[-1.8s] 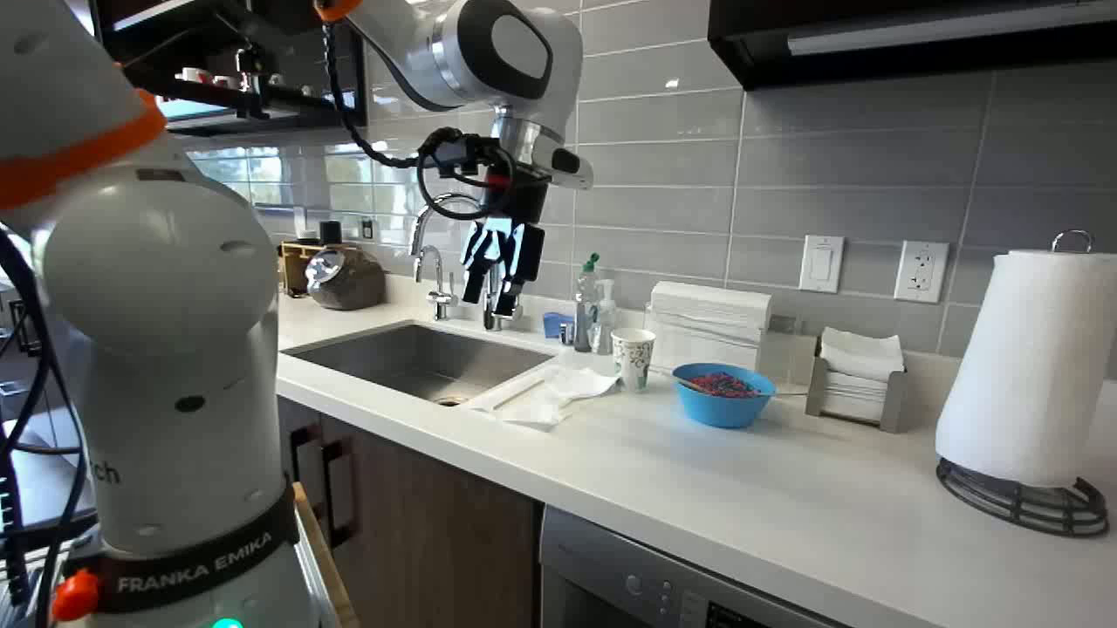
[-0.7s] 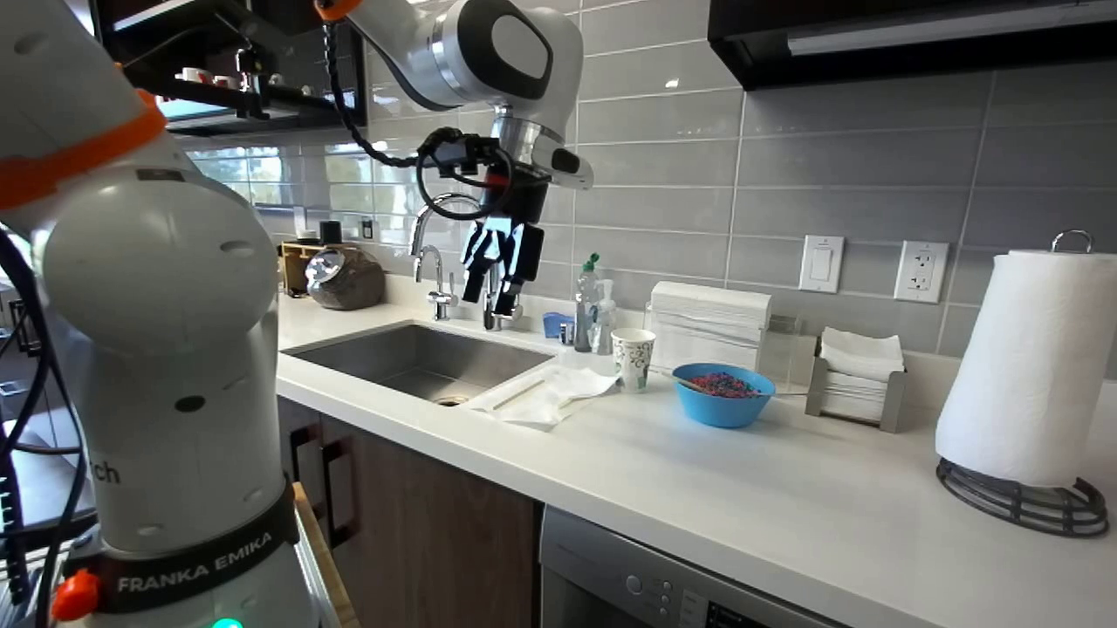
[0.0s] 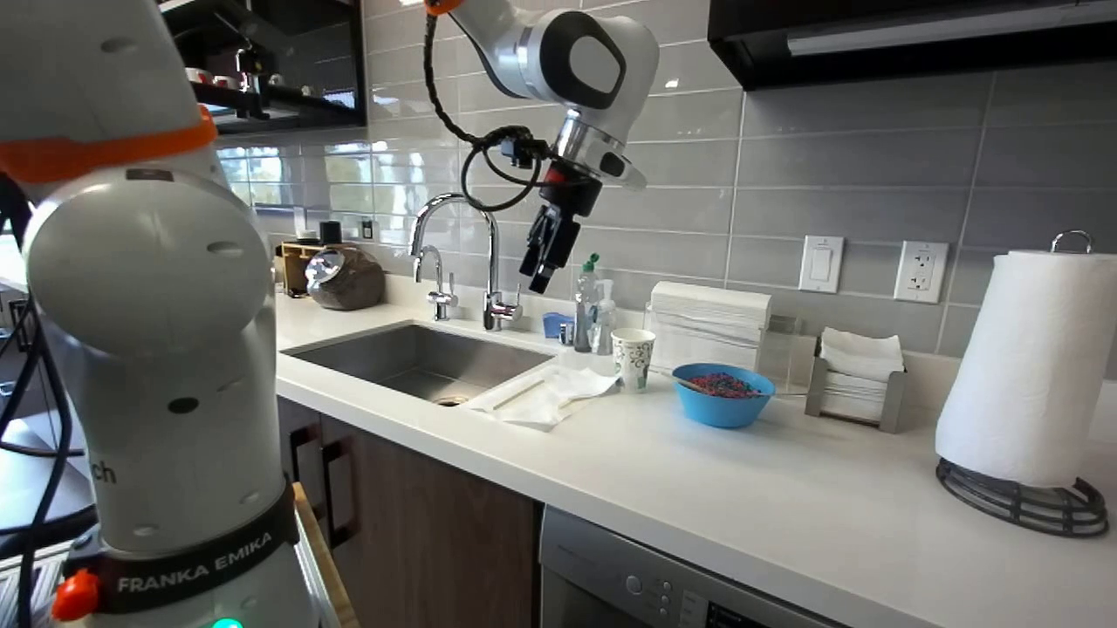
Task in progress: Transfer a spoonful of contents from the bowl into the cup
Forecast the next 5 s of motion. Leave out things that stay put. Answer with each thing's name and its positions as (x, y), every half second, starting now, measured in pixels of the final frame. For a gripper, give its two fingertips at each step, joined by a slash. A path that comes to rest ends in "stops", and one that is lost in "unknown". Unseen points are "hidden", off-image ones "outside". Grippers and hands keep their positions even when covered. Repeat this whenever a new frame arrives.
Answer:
gripper: (537, 292)/(527, 276) (576, 313)/(574, 300) (628, 337)/(623, 324) (636, 337)/(631, 324) (661, 355)/(655, 334) (685, 377)/(677, 357) (696, 385)/(690, 372) (695, 395)/(690, 382) stops

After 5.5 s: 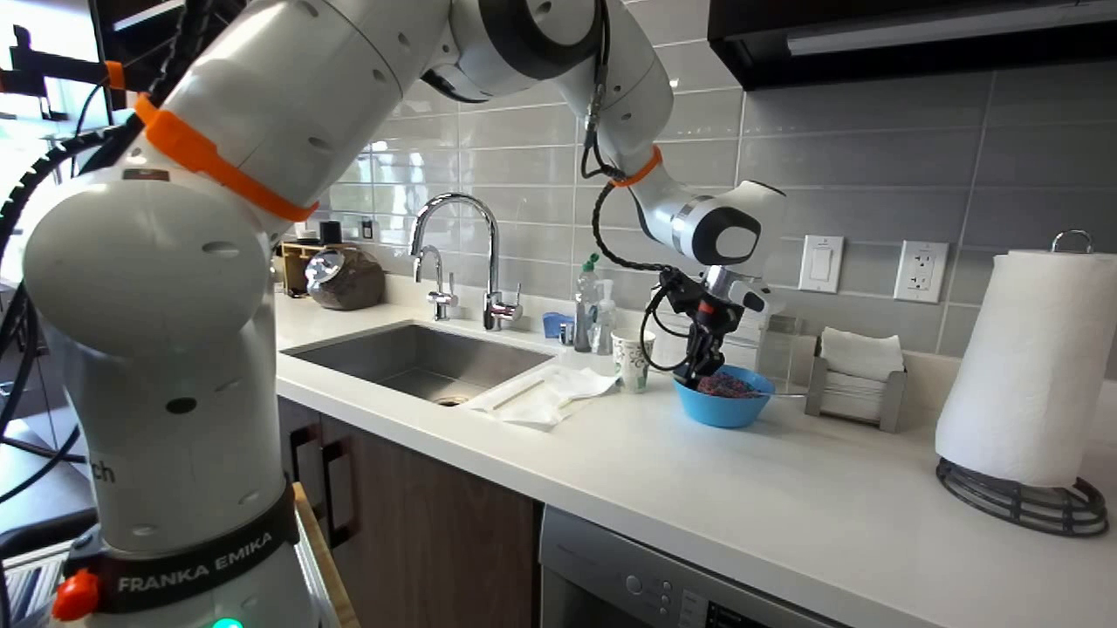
white plastic spoon: (689, 380) (688, 379) (687, 378) (686, 375) (685, 374) (685, 370) (688, 354) (686, 337) (660, 313) (634, 296) (613, 294)
gripper: (690, 388)/(688, 385) (688, 385)/(686, 381) (685, 378)/(683, 374) (683, 373)/(681, 368) (682, 369)/(680, 364) (682, 370)/(680, 366) (686, 358)/(683, 354) (683, 341)/(680, 338) (664, 317)/(660, 314) (633, 299)/(627, 297) (603, 296)/(597, 294)

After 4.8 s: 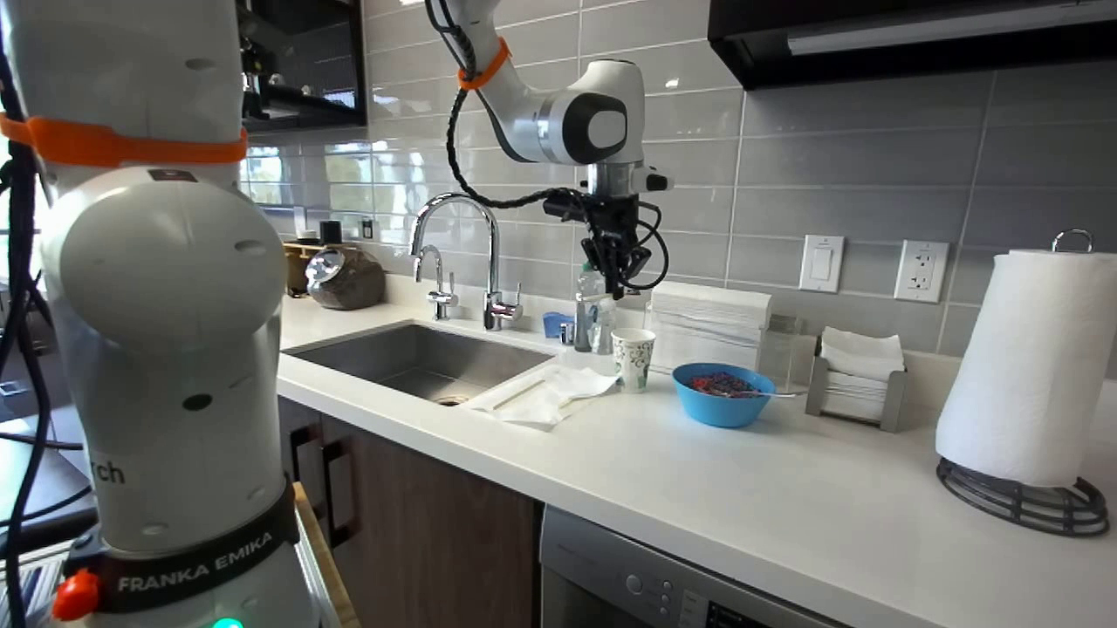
white plastic spoon: (620, 295) (603, 293) (597, 295) (599, 306) (606, 316) (610, 322) (614, 327) stops
gripper: (618, 298)/(612, 297) (599, 295)/(593, 293) (593, 296)/(588, 294) (595, 310)/(589, 307) (601, 315)/(596, 311) (606, 312)/(602, 307) (607, 316)/(603, 310) (607, 313)/(604, 307) (610, 305)/(607, 299) (608, 302)/(606, 296) (606, 295)/(604, 289)

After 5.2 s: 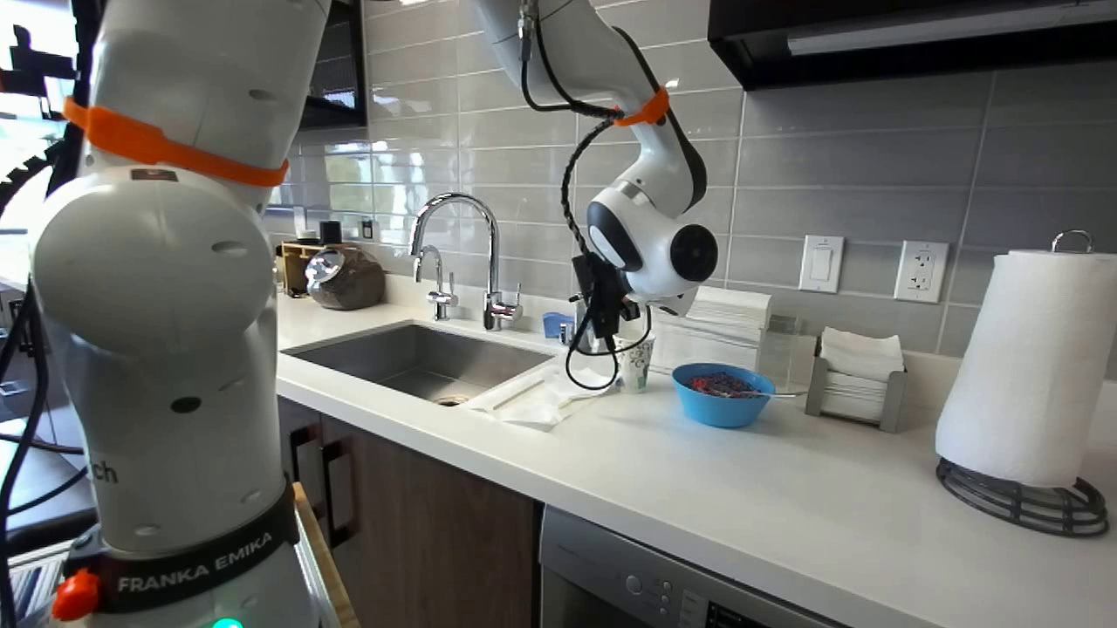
white plastic spoon: (616, 333) (616, 299) (622, 284) (638, 297) (653, 311) (680, 326) (700, 345) (705, 345) (707, 333) (716, 321) (722, 314)
gripper: (606, 295)/(604, 289) (601, 284)/(598, 278) (604, 273)/(599, 268) (622, 301)/(617, 298) (637, 306)/(631, 303) (682, 327)/(676, 325) (706, 345)/(699, 343) (709, 349)/(702, 349) (711, 328)/(704, 331) (727, 315)/(720, 319) (735, 305)/(729, 310)

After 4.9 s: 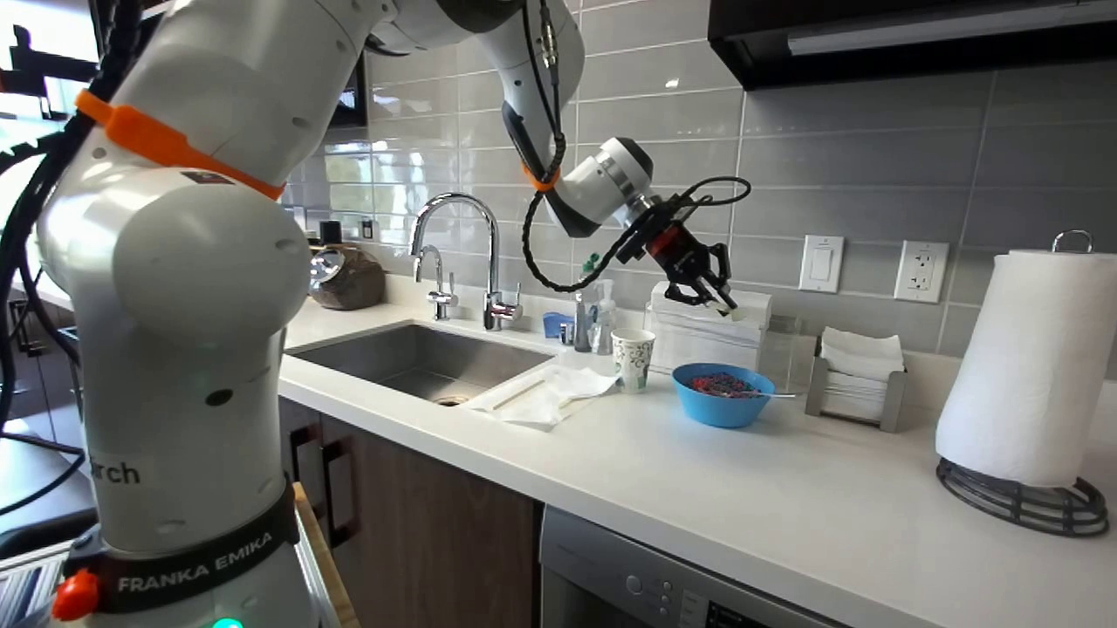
white plastic spoon: (724, 312) (715, 321) (705, 329) (697, 338) (702, 358) (703, 363) (699, 367) (696, 370) stops
gripper: (735, 307)/(729, 312) (742, 295)/(736, 301) (733, 313)/(727, 318) (700, 335)/(693, 338) (704, 361)/(697, 362) (709, 362)/(702, 362) (701, 369)/(695, 368) (696, 375)/(690, 374) stops

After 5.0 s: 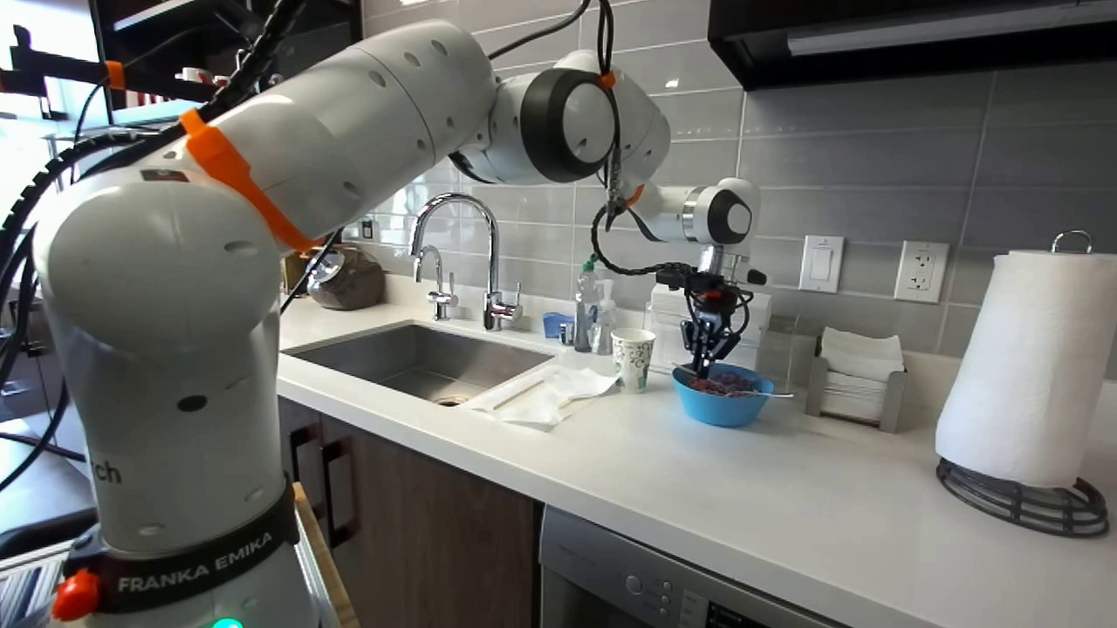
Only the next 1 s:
gripper: (703, 378)/(697, 377) (715, 380)/(694, 371) (743, 348)/(708, 330)

